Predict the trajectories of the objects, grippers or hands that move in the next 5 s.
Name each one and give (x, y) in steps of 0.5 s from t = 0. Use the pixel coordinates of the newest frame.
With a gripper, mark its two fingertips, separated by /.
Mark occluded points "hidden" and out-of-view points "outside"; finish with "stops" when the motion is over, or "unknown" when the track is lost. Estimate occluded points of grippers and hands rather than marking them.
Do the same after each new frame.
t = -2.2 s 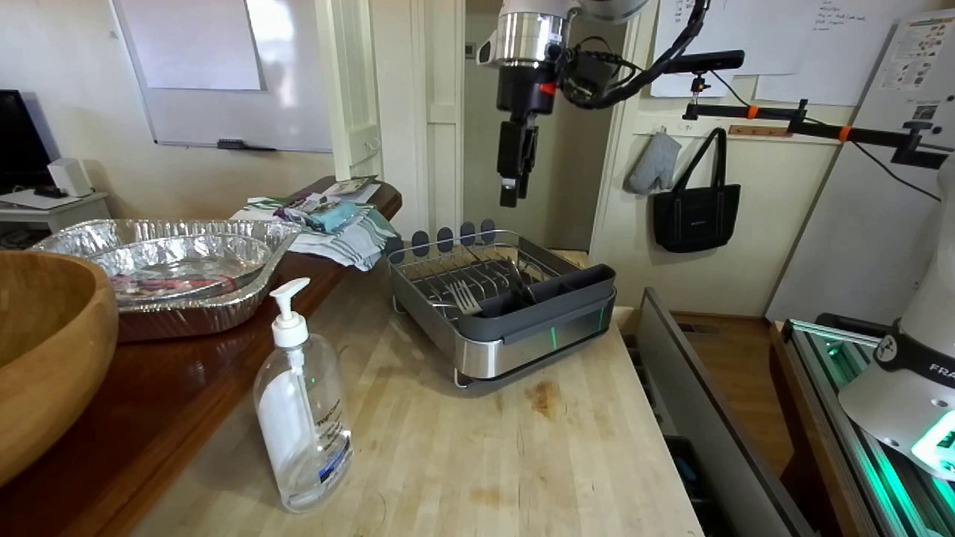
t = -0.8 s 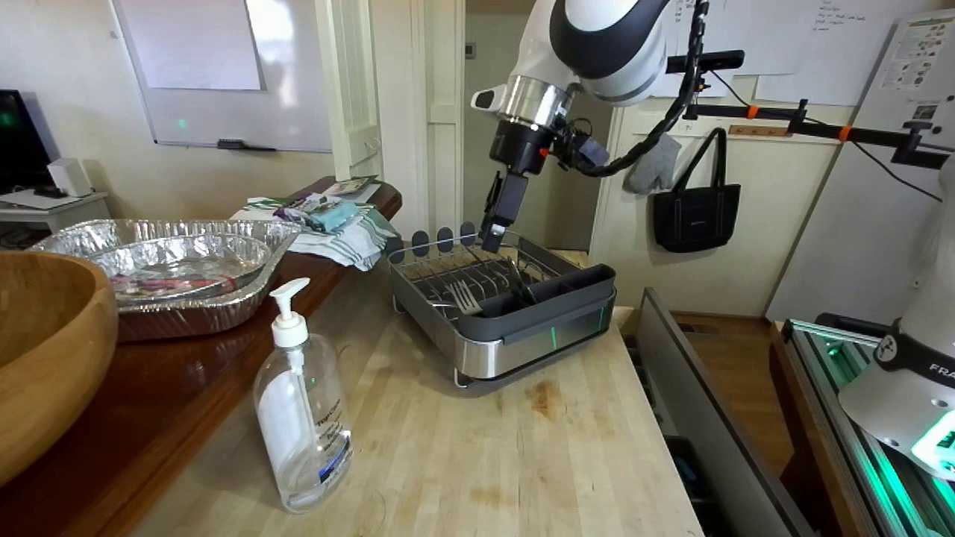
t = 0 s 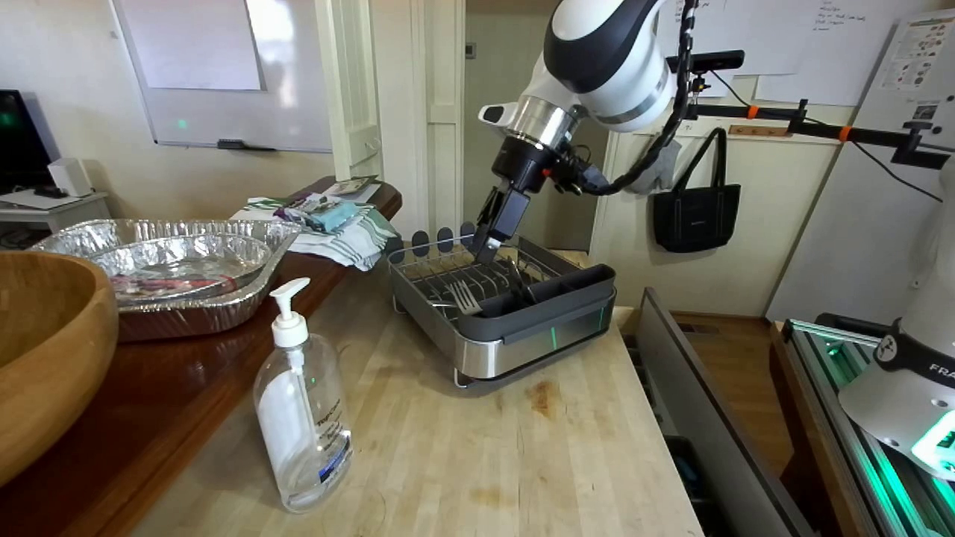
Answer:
metal spoon: (506, 286) (506, 286) (504, 285) (503, 272) (502, 261) (506, 258) (509, 260) (512, 264) (516, 269) (519, 266) (524, 248)
gripper: (474, 253)/(482, 265) (472, 267)/(476, 272) (470, 262)/(472, 266) (466, 238)/(469, 241) (467, 215)/(470, 218) (474, 208)/(477, 211) (480, 209)/(483, 212) (492, 231)/(495, 235) (498, 225)/(501, 229) (503, 223)/(506, 227) (509, 202)/(512, 207)

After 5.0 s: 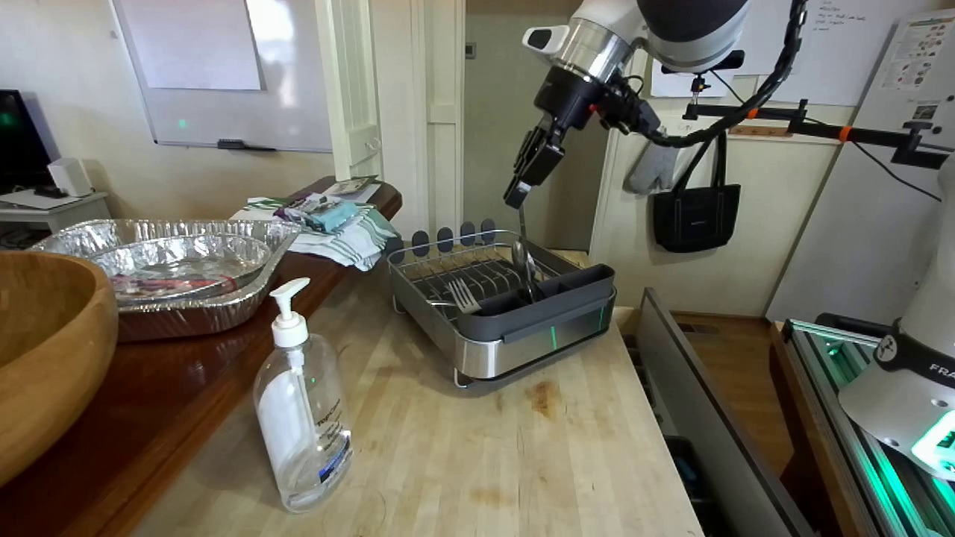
metal spoon: (524, 248) (527, 234) (531, 221) (535, 216) (546, 219) (558, 224) (561, 222) (563, 219) (573, 223) (574, 233) (573, 243)
gripper: (509, 202)/(512, 207) (513, 186)/(515, 190) (514, 169)/(515, 173) (516, 158)/(517, 161) (529, 158)/(530, 162) (538, 163)/(540, 167) (540, 161)/(541, 165) (544, 155)/(546, 159) (554, 161)/(556, 165) (559, 171)/(561, 175) (556, 185)/(557, 190)

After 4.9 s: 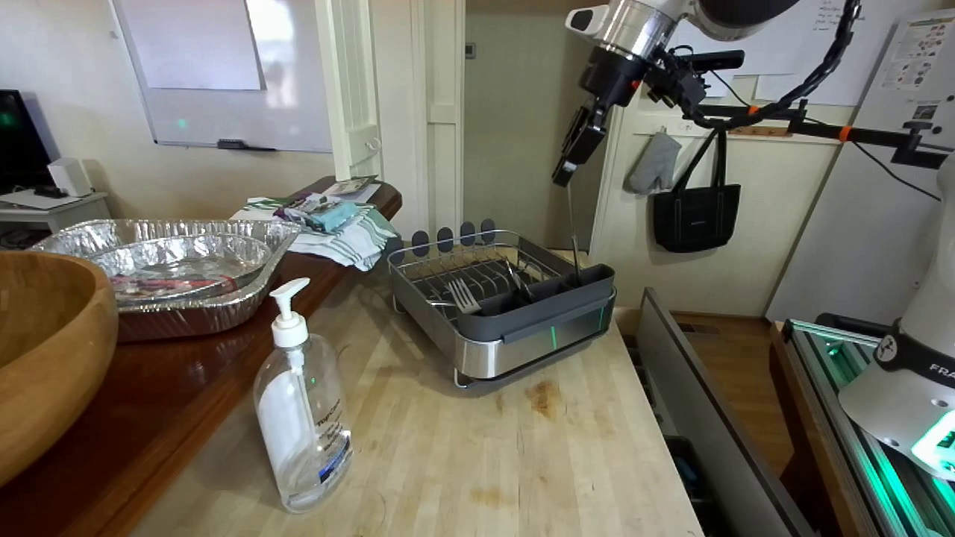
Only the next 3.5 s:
metal spoon: (573, 240) (574, 250) (574, 260) (575, 268) (571, 278) (567, 285) stops
gripper: (558, 180)/(559, 185) (553, 198)/(555, 203) (557, 208)/(559, 213) (558, 217)/(559, 223) (558, 218)/(559, 224) (558, 208)/(563, 225) (560, 200)/(566, 216) (579, 188)/(587, 199)

